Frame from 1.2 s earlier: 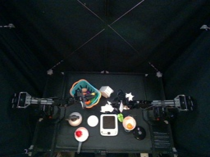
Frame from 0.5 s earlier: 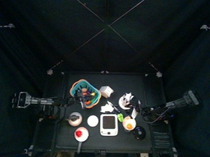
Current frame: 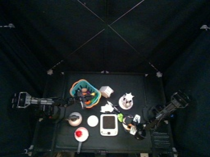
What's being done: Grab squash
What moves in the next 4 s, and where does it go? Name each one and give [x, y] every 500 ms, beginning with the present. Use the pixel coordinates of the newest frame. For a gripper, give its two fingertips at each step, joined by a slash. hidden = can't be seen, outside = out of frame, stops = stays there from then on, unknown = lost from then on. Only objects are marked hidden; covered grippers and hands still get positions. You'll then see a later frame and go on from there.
robot's right gripper: [126, 127]/[129, 120] [127, 129]/[129, 122] [127, 127]/[130, 121] [126, 123]/[127, 120] [126, 125]/[128, 119] [125, 127]/[128, 120] [125, 124]/[126, 119] [122, 121]/[123, 118] [126, 127]/[129, 120]

